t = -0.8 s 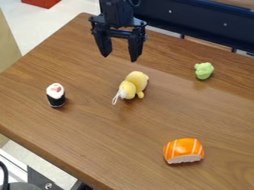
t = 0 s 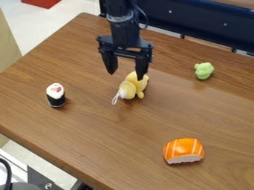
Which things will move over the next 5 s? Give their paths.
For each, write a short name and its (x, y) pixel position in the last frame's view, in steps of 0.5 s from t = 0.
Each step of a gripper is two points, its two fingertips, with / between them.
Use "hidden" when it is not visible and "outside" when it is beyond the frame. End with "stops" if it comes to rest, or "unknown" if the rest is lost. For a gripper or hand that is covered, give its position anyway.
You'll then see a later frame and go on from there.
yellow plush duck: (134, 85) (139, 86) (153, 82) (149, 83) (141, 86) (134, 78) (126, 60) (118, 40) (116, 38) (115, 43) (113, 48)
black robot gripper: (112, 74)/(140, 80) (122, 93)/(150, 99) (137, 92)/(163, 101) (139, 95)/(155, 100) (132, 99)/(147, 102) (125, 91)/(140, 94) (118, 72)/(133, 74) (110, 52)/(125, 53) (108, 49)/(123, 49) (106, 54)/(123, 54) (102, 61)/(124, 62)

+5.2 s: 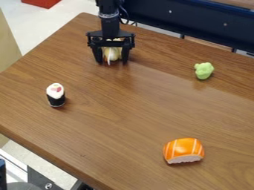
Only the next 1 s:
black robot gripper: (100, 63)/(125, 64) (101, 55)/(127, 55) (100, 52)/(128, 53)

